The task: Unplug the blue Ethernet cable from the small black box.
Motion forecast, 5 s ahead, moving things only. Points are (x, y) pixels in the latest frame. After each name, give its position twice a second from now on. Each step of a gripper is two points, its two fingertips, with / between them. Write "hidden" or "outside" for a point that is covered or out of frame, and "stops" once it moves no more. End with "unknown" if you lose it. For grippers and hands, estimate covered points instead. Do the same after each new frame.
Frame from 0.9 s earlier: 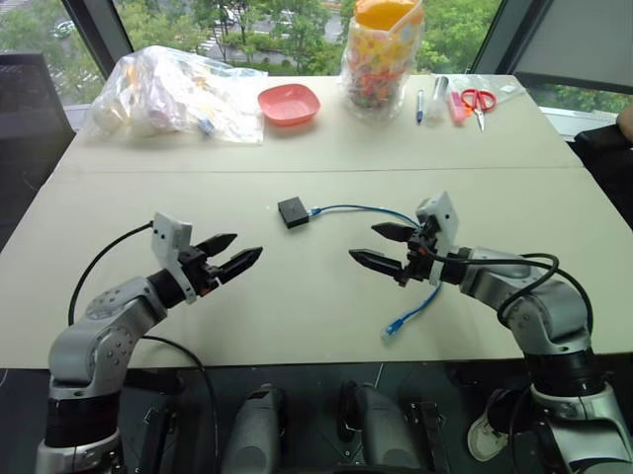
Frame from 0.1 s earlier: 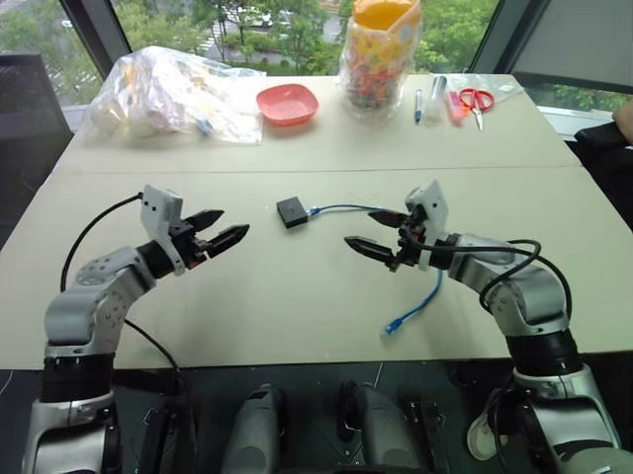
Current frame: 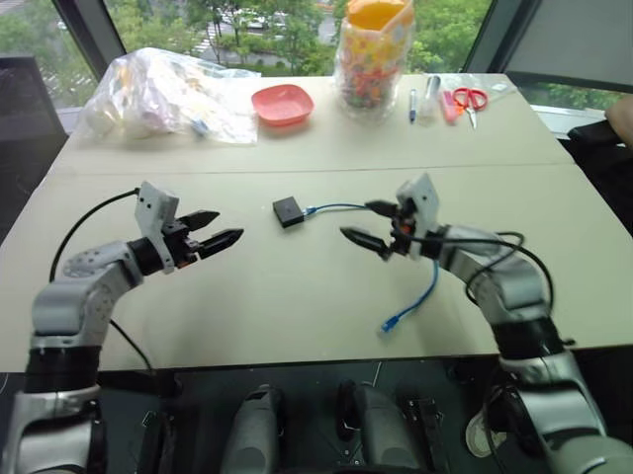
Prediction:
small black box: (288, 212) (284, 213) (276, 199) (269, 148) (275, 145) (277, 149) (272, 153) (284, 134) (287, 127) (287, 132) (290, 137)
blue Ethernet cable: (392, 255) (389, 256) (382, 261) (377, 227) (383, 217) (385, 216) (378, 215) (401, 207) (411, 204) (410, 206) (412, 209)
left gripper: (220, 212)/(244, 230) (223, 235)/(245, 256) (199, 224)/(223, 240) (218, 150)/(233, 152) (267, 129)/(274, 125) (278, 127)/(283, 123) (273, 130)/(278, 127) (287, 107)/(292, 101) (293, 98)/(298, 91) (292, 103)/(298, 97) (294, 108)/(300, 103)
right gripper: (364, 203)/(339, 228) (328, 201)/(309, 223) (309, 204)/(304, 211) (308, 147)/(306, 150) (317, 134)/(315, 139) (318, 134)/(316, 139) (352, 132)/(335, 146) (331, 144)/(322, 149) (316, 147)/(310, 148) (320, 143)/(311, 144) (321, 141)/(314, 142)

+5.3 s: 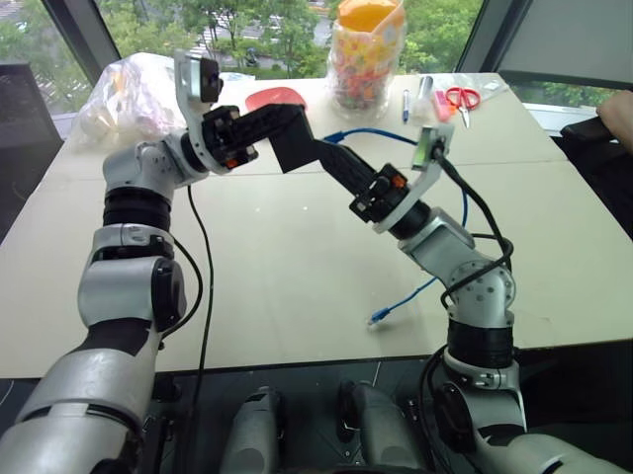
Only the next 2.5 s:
small black box: (293, 140) (277, 138) (279, 155) (324, 195) (329, 209) (332, 218)
blue Ethernet cable: (414, 211) (434, 216) (461, 236) (461, 256) (458, 260) (456, 263)
left gripper: (297, 112)/(303, 107) (280, 110)/(285, 105) (283, 130)/(288, 130) (331, 169)/(340, 181) (329, 169)/(346, 190) (327, 169)/(349, 196)
right gripper: (320, 141)/(314, 141) (352, 134)/(346, 134) (405, 144)/(399, 145) (416, 176)/(400, 184) (403, 200)/(378, 209) (395, 215)/(364, 224)

